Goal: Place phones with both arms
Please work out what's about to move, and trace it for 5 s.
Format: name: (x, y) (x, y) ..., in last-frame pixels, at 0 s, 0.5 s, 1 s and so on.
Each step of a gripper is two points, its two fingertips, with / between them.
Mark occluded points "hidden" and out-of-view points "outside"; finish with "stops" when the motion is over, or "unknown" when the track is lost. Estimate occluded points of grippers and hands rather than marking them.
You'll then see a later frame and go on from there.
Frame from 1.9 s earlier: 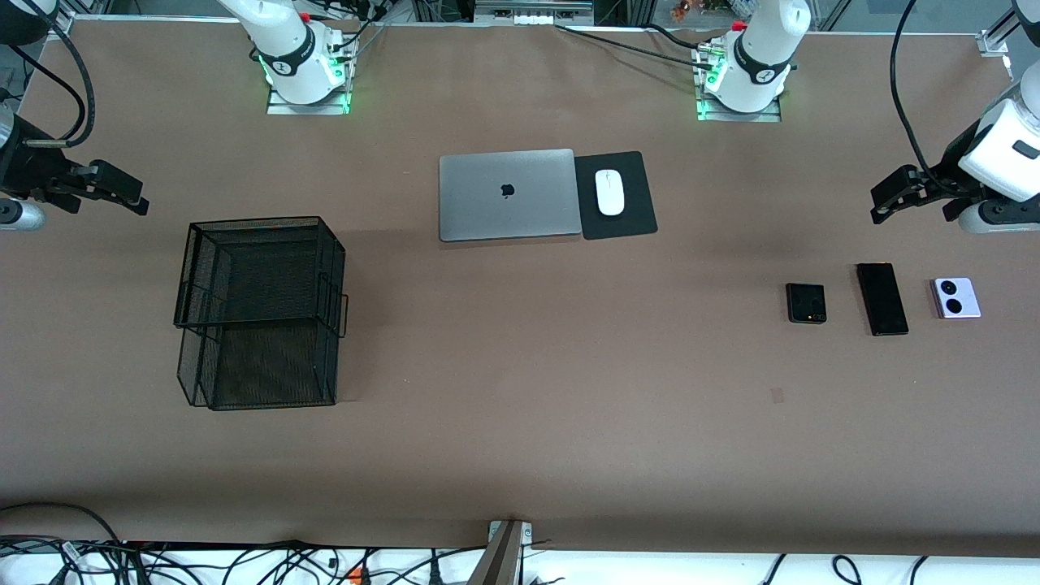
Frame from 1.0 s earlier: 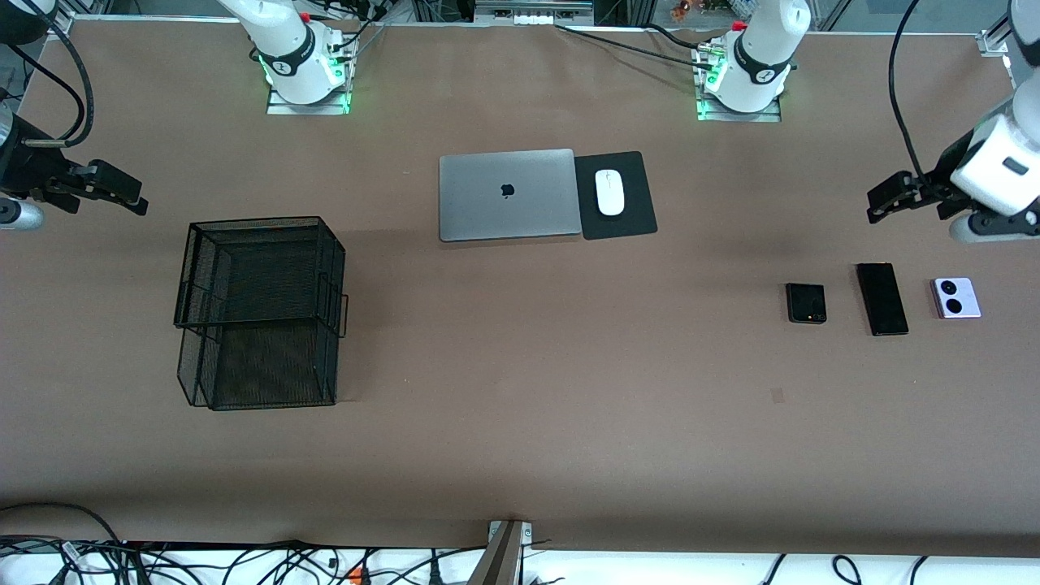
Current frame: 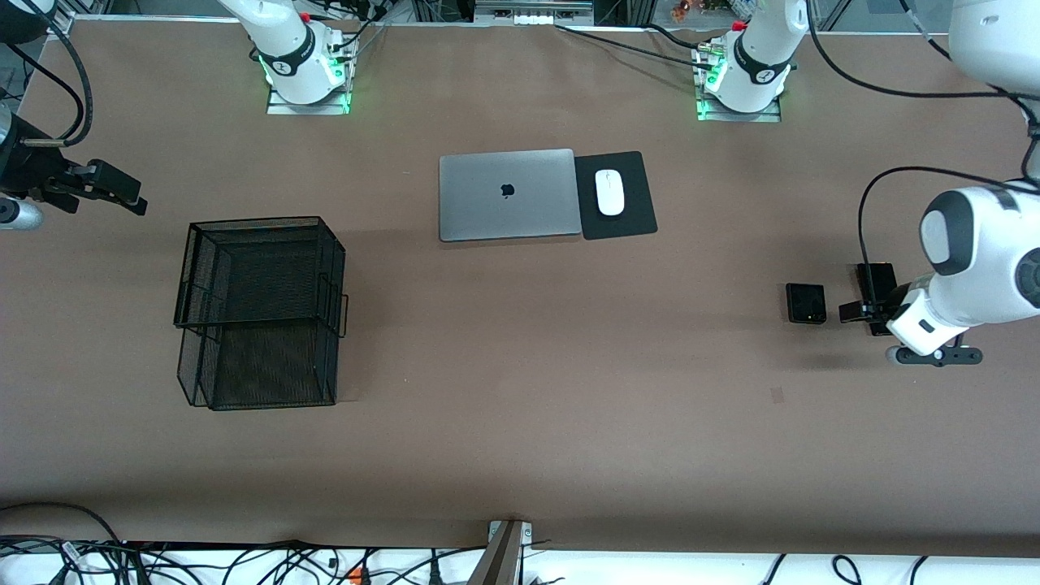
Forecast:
small black folded phone: (806, 304) (806, 304) (806, 304) (803, 304) (788, 306) (742, 309) (599, 316) (559, 316) (538, 315) stops
robot's left gripper: (843, 317)/(891, 317) (814, 315)/(857, 316) (799, 310)/(840, 312) (788, 306)/(828, 307) (786, 304)/(819, 306) (736, 312)/(774, 316) (580, 322)/(616, 322) (520, 317)/(554, 316) (523, 320)/(564, 318) (647, 321)/(694, 309) (777, 314)/(830, 307)
robot's right gripper: (79, 208)/(142, 210) (79, 208)/(141, 210) (79, 208)/(141, 211) (78, 208)/(141, 211) (78, 208)/(141, 211) (78, 209)/(141, 211) (78, 210)/(141, 212) (76, 209)/(139, 212) (79, 213)/(142, 215) (110, 243)/(172, 242) (266, 268)/(323, 268)

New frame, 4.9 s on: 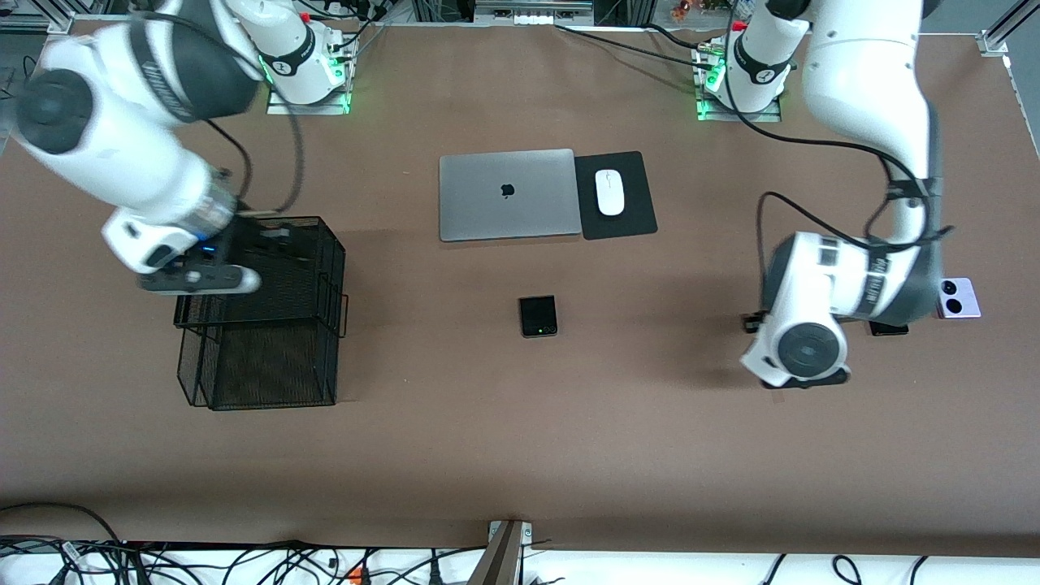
small black folded phone: (538, 315) (538, 315) (538, 315) (538, 315) (538, 315) (538, 315) (535, 317) (513, 294) (427, 276) (276, 264) (213, 263)
long black smartphone: (881, 299) (881, 299) (881, 299) (881, 299) (881, 299) (881, 299) (881, 299) (878, 300) (881, 299) (838, 307) (714, 315)
robot's left gripper: (756, 315)/(808, 309) (845, 312)/(897, 307) (879, 316)/(926, 316) (872, 313)/(917, 313) (861, 302)/(904, 299) (862, 298)/(903, 295) (861, 295)/(900, 291) (863, 296)/(895, 294) (862, 293)/(894, 292) (830, 296)/(865, 300) (694, 301)/(731, 304)
robot's right gripper: (240, 265)/(297, 264) (390, 284)/(445, 286) (501, 287)/(548, 288) (519, 301)/(563, 300) (517, 316)/(559, 313) (518, 318)/(559, 316) (516, 322)/(551, 321) (503, 300)/(542, 302) (417, 272)/(464, 271) (253, 267)/(300, 264) (169, 260)/(213, 257)

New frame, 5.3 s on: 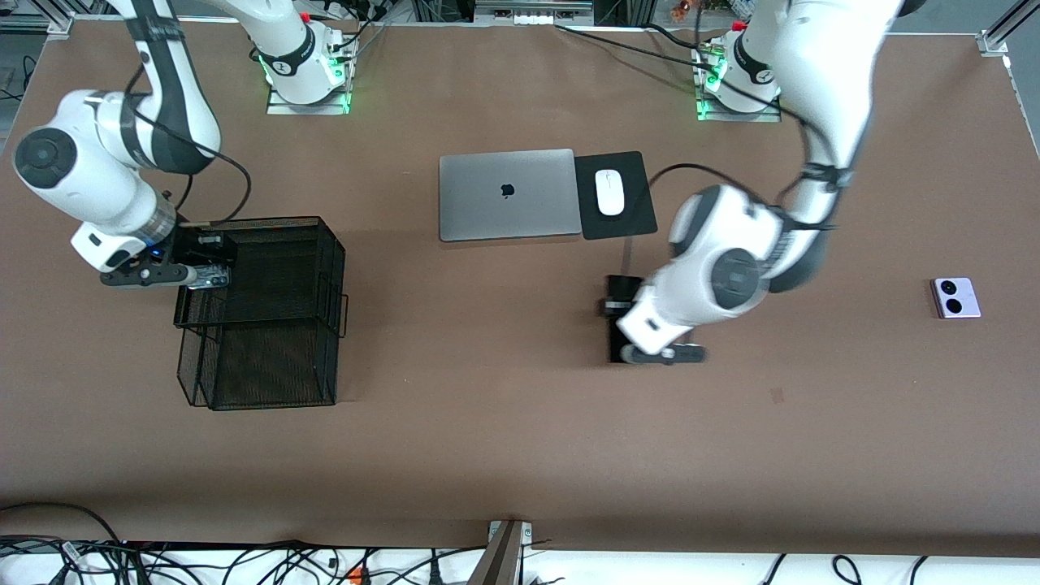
long black smartphone: (626, 318) (577, 314) (540, 310) stops
robot's left gripper: (611, 311)/(648, 312) (525, 301)/(559, 300) (521, 303)/(554, 302) (534, 307)/(576, 305) (639, 305)/(688, 301) (787, 325)/(838, 329) (892, 325)/(943, 333) (927, 311)/(978, 316) (943, 306)/(991, 309) (943, 300)/(989, 301) (934, 302)/(978, 303)
robot's right gripper: (187, 265)/(227, 263) (196, 274)/(236, 273) (171, 275)/(222, 274) (149, 264)/(205, 263) (227, 263)/(283, 265) (359, 269)/(412, 275) (479, 283)/(527, 289) (508, 293)/(553, 294) (514, 300)/(556, 297) stops

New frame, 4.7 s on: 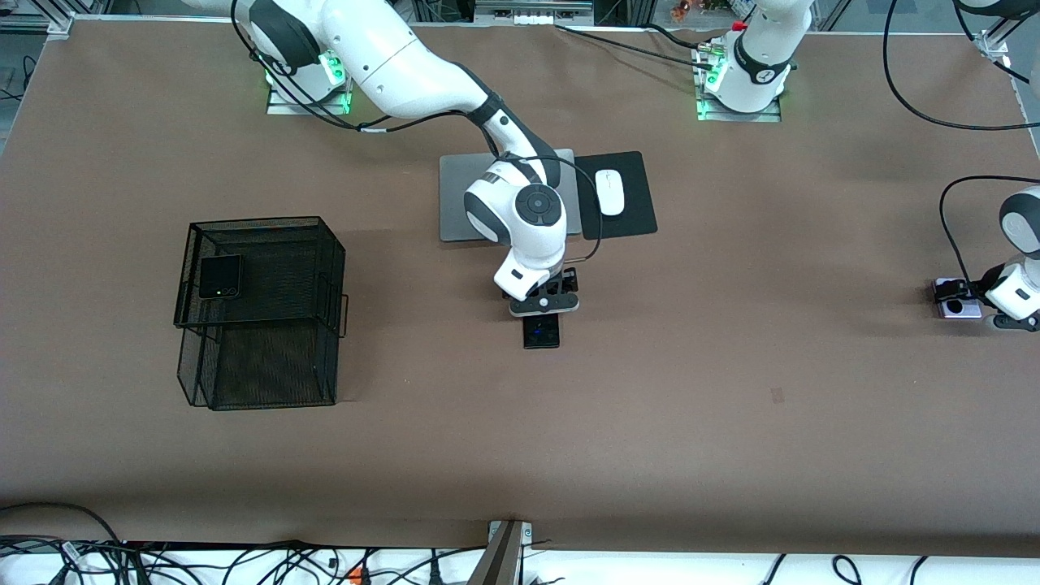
long black smartphone: (540, 310) (541, 312) (537, 306) (501, 291) (403, 279) (299, 267) (273, 264) stops
lilac folded phone: (955, 297) (957, 299) (961, 300) (955, 295) (862, 301) (702, 316) (602, 317) (548, 314) stops
robot's left gripper: (939, 299)/(984, 301) (937, 303)/(976, 304) (936, 306)/(974, 309) (941, 294)/(980, 297) (850, 308)/(891, 313) (668, 324)/(708, 327) (552, 318)/(588, 318) (527, 315)/(561, 316) (528, 315)/(563, 315) (537, 320)/(578, 319) (650, 309)/(700, 304)
robot's right gripper: (518, 302)/(559, 298) (522, 303)/(556, 300) (516, 300)/(551, 298) (493, 269)/(535, 268) (378, 267)/(422, 265) (260, 251)/(303, 247) (252, 246)/(292, 242) (263, 252)/(301, 250) (258, 255)/(304, 253) (236, 251)/(288, 248) (291, 246)/(345, 247)

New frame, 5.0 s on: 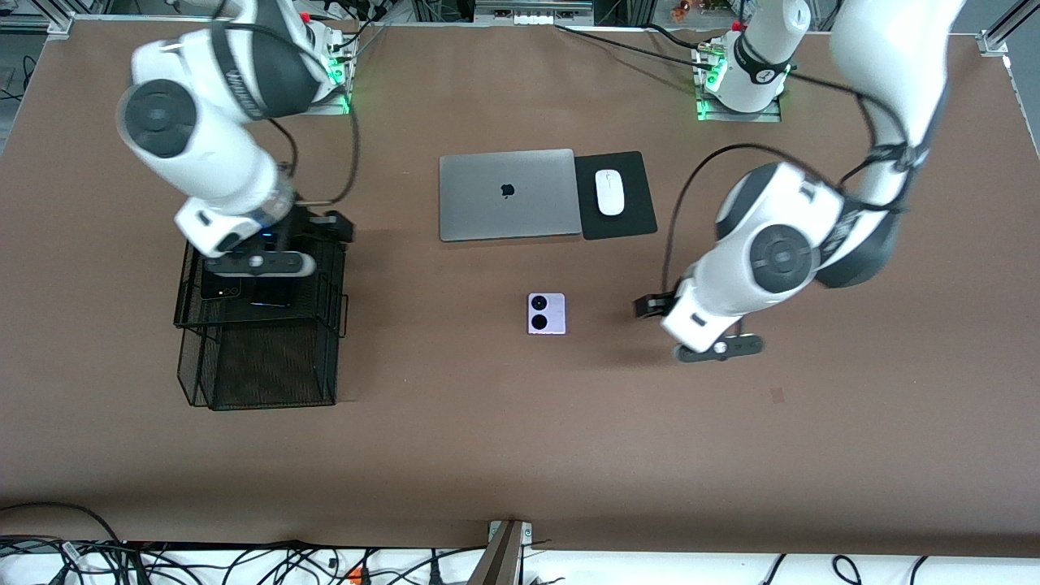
lilac folded phone: (546, 314) (546, 314) (546, 314) (546, 314) (546, 314) (546, 314) (541, 316) (538, 310) (517, 291) (428, 292) (300, 323)
robot's left gripper: (646, 311)/(695, 305) (777, 277)/(837, 276) (895, 262)/(963, 257) (917, 228)/(983, 220) (902, 218)/(965, 211) stops
robot's right gripper: (287, 246)/(341, 246) (414, 263)/(466, 269) (515, 274)/(562, 277) (525, 299)/(569, 300) (525, 310)/(568, 311) (524, 312)/(565, 315) (526, 315)/(562, 317) (517, 312)/(554, 317) (505, 276)/(548, 281) (402, 288)/(450, 288) (257, 320)/(307, 312)

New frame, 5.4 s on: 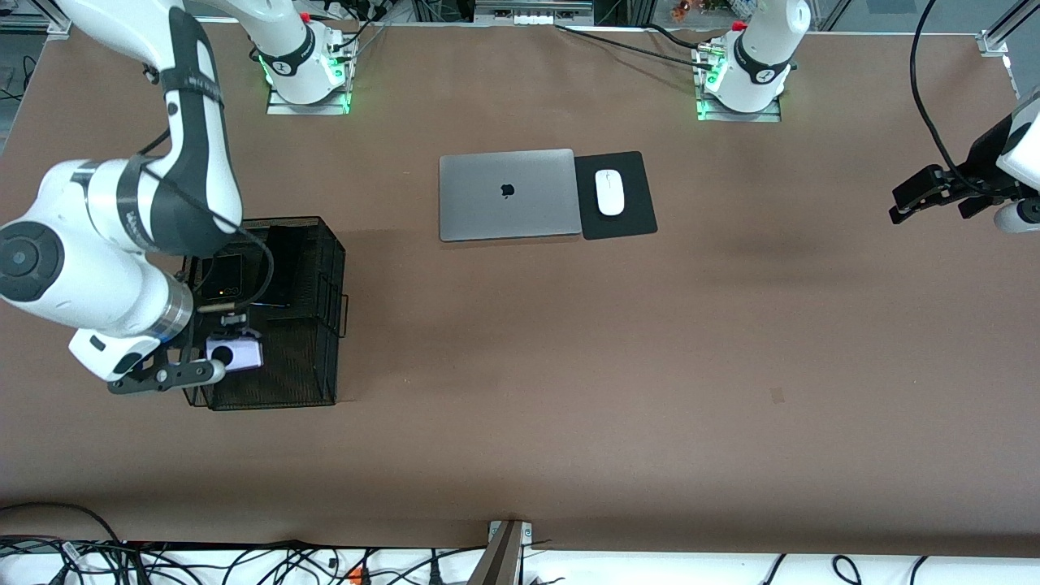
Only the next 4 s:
lilac folded phone: (234, 346) (253, 365) (260, 362) stops
robot's right gripper: (210, 344)/(258, 337) (230, 364)/(273, 361) (240, 361)/(279, 360) (237, 362)/(282, 361) (215, 354)/(264, 351) (156, 295)/(213, 290) (104, 251)/(165, 248) (81, 223)/(144, 226) (76, 211)/(140, 215)

